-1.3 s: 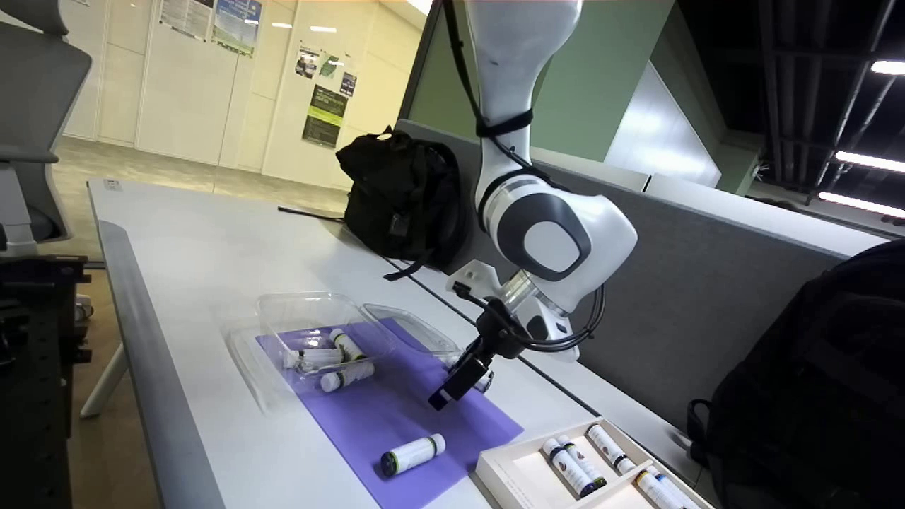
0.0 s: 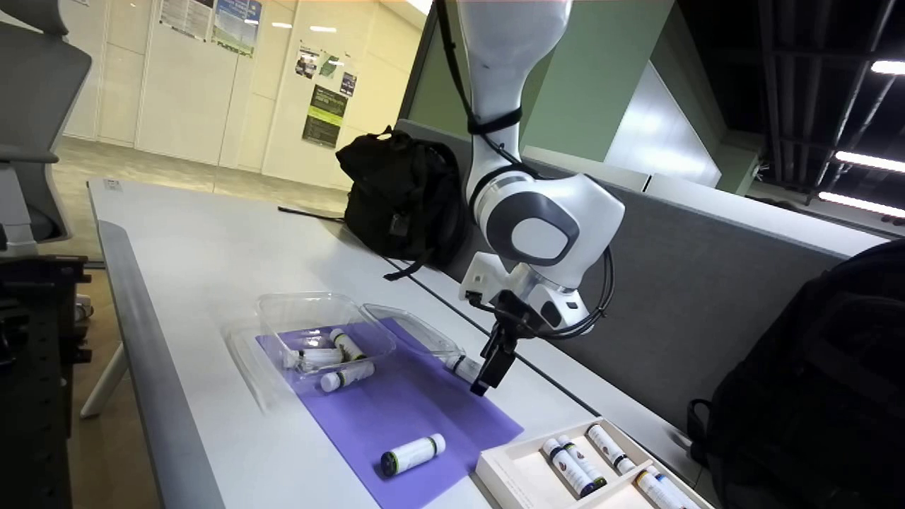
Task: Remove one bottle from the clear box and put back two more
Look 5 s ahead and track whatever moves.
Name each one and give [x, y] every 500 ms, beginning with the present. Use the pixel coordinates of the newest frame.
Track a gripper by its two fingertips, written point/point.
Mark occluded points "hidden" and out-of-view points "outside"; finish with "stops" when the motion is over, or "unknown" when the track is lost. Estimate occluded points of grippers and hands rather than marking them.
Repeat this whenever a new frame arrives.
small white-labelled bottle: [468, 373] [468, 373] [468, 373] [467, 373] [465, 374] [464, 375] [464, 376] [465, 379] [462, 382] [460, 377] [442, 354]
gripper: [477, 393]/[484, 360] [471, 391]/[479, 359] [472, 401]/[480, 368] [467, 401]/[477, 369] [458, 404]/[469, 372] [458, 404]/[469, 372] [468, 412]/[478, 379] [467, 420]/[476, 388] [474, 407]/[477, 393] [474, 406]/[477, 395] [471, 375]/[473, 365]

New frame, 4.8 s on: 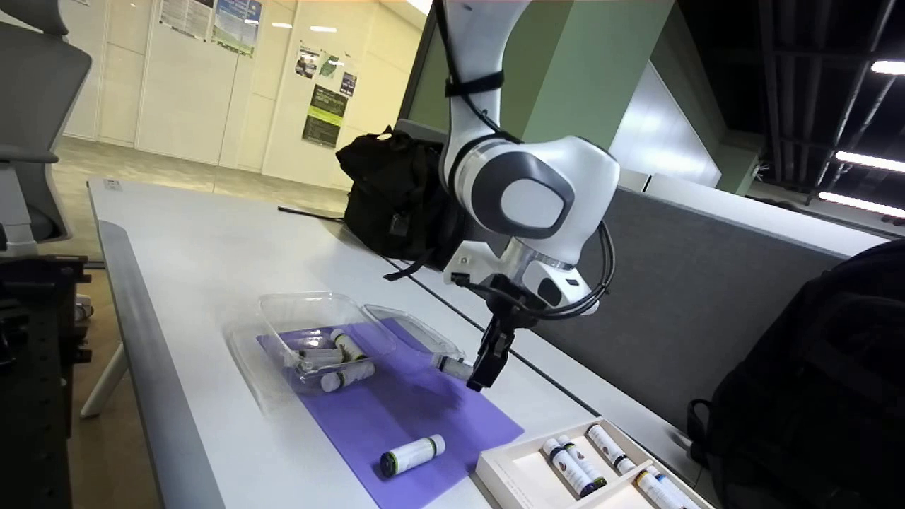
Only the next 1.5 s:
small white-labelled bottle: [458, 369] [417, 331] [354, 310] [311, 328]
gripper: [473, 392]/[475, 381] [449, 349]/[449, 340] [369, 328]/[369, 320] [364, 325]/[363, 307]

